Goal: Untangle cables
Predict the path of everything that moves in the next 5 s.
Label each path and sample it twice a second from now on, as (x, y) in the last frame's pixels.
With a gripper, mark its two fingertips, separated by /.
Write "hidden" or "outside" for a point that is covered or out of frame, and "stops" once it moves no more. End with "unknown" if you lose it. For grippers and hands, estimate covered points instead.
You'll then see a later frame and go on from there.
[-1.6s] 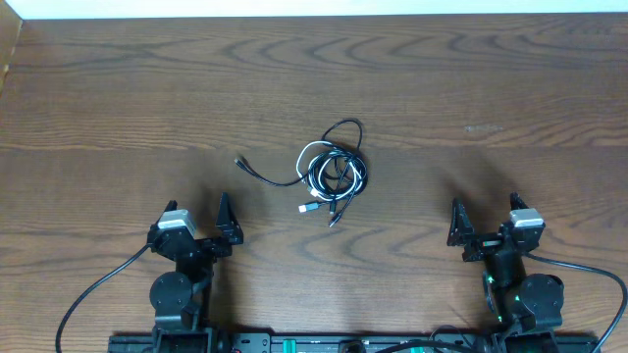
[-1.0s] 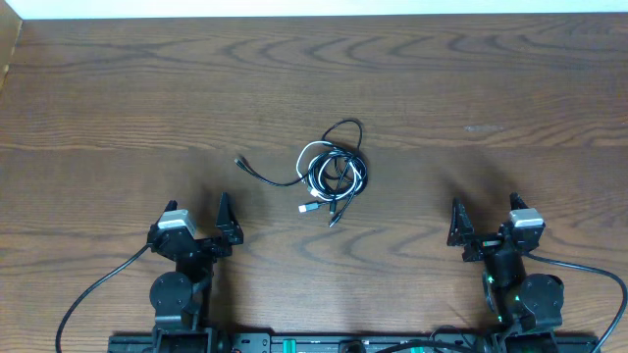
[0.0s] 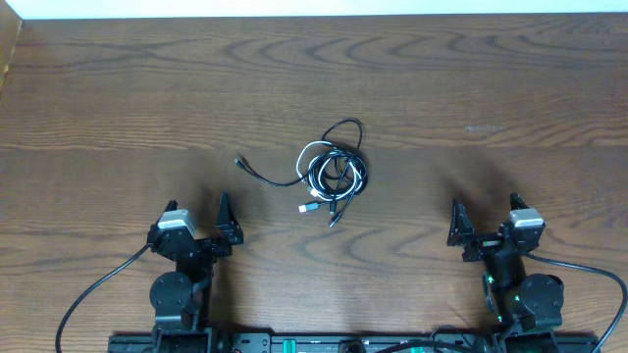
robot's left gripper: (176, 203)/(225, 196) (177, 201)/(226, 195) (209, 195)/(255, 205) (193, 191)/(244, 199) (217, 189)/(263, 185) (223, 191)/(266, 178) (200, 187)/(240, 171) (221, 180)/(233, 175) (231, 181)/(233, 181) stops

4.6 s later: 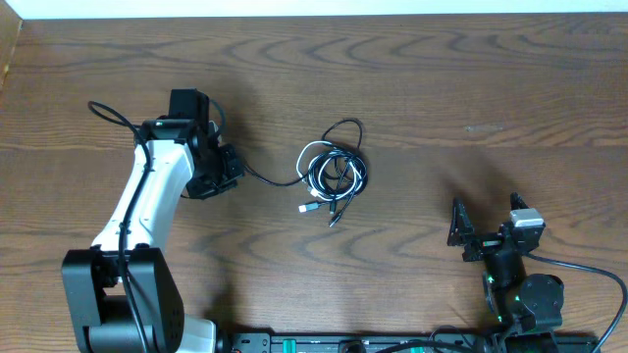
robot's left gripper: (232, 184)/(234, 183) (233, 185)/(237, 183) (226, 187)/(245, 180) (218, 191)/(253, 176) stops

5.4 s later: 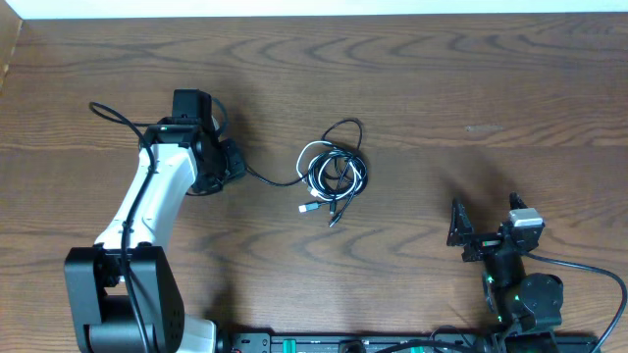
black cable: (332, 172) (332, 172) (332, 172) (332, 172) (332, 172) (342, 179) (356, 189) (366, 197) (369, 201) (372, 203) (375, 206)
white cable: (329, 171) (329, 171) (329, 171) (329, 171) (329, 171) (340, 180) (355, 191) (365, 200) (369, 203) (372, 206) (375, 209)
robot's left gripper: (229, 176)/(240, 171) (272, 168)/(302, 160) (314, 163)/(346, 162) (301, 156)/(333, 167) (311, 163)/(339, 179) (324, 170)/(326, 171) (343, 180)/(344, 182) (352, 187)/(353, 189) (358, 191)/(359, 192) (360, 192)/(361, 194) (364, 195)/(365, 196)
robot's right gripper: (455, 200)/(507, 196) (455, 200)/(507, 196) (455, 200)/(507, 196) (455, 200)/(507, 196) (455, 200)/(506, 196) (448, 201)/(489, 199) (442, 195)/(484, 200) (421, 197)/(422, 198) (411, 203)/(417, 215) stops

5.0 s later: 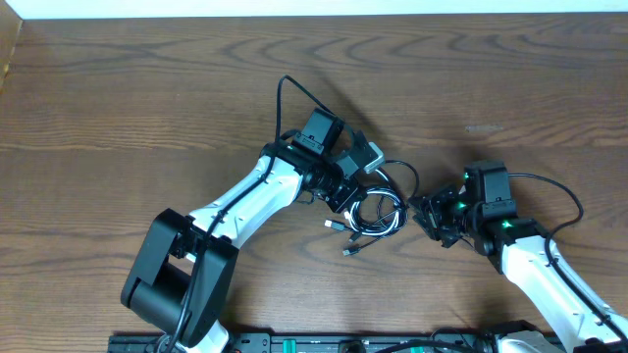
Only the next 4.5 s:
white cable: (375, 209) (375, 209) (375, 209) (374, 209) (374, 209) (373, 205) (369, 197) (371, 201) (381, 213) (383, 217)
robot's left gripper: (364, 195)/(365, 196) (364, 195)/(365, 196) (364, 195)/(365, 196) (364, 195)/(365, 196) (364, 195)/(365, 196) (364, 195)/(365, 196) (349, 186)/(350, 187) (348, 186)/(349, 187) (369, 204)/(370, 206) (368, 205)/(369, 206)
robot's right gripper: (409, 201)/(414, 214) (409, 198)/(415, 216) (405, 200)/(409, 218) (405, 200)/(407, 210) (405, 204)/(406, 207) (407, 207)/(407, 207) (412, 188)/(412, 188) (421, 190)/(429, 204) (414, 199)/(420, 214) (413, 205)/(413, 205)

